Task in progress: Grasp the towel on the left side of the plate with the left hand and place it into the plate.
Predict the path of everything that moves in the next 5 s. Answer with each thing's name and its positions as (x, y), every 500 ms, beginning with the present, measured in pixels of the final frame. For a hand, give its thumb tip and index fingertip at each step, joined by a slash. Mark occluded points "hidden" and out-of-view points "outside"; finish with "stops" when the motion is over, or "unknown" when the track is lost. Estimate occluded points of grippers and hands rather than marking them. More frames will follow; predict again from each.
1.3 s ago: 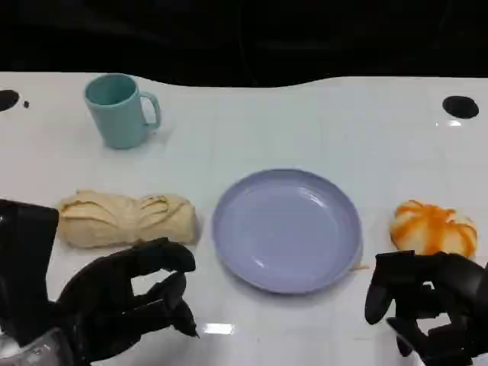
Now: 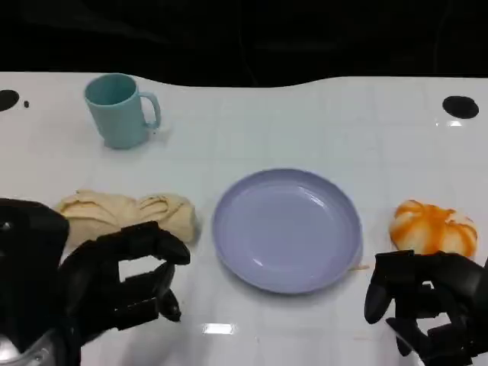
rolled beige towel: (127, 220) (127, 220) (127, 219) (127, 215) (125, 219) (138, 194) (192, 183) (260, 181) (280, 212) (273, 226) (273, 226)
left black robot hand: (177, 318)/(187, 259) (154, 279)/(168, 211) (135, 247)/(152, 176) (133, 245)/(148, 188) (130, 242)/(145, 201) (144, 223)/(156, 172) (194, 215)/(211, 160) (255, 211)/(280, 158) (274, 236)/(298, 188) (271, 242)/(300, 158) (258, 235)/(278, 147)
right black robot hand: (388, 320)/(371, 320) (386, 320)/(368, 320) (383, 320)/(366, 320) (381, 322)/(364, 322) stops

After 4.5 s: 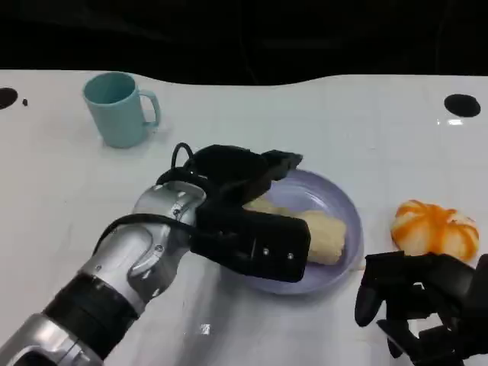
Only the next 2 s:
left black robot hand: (271, 242)/(300, 158) (258, 235)/(278, 147) (235, 225)/(255, 175) (200, 292)/(218, 230) (188, 330)/(192, 263)

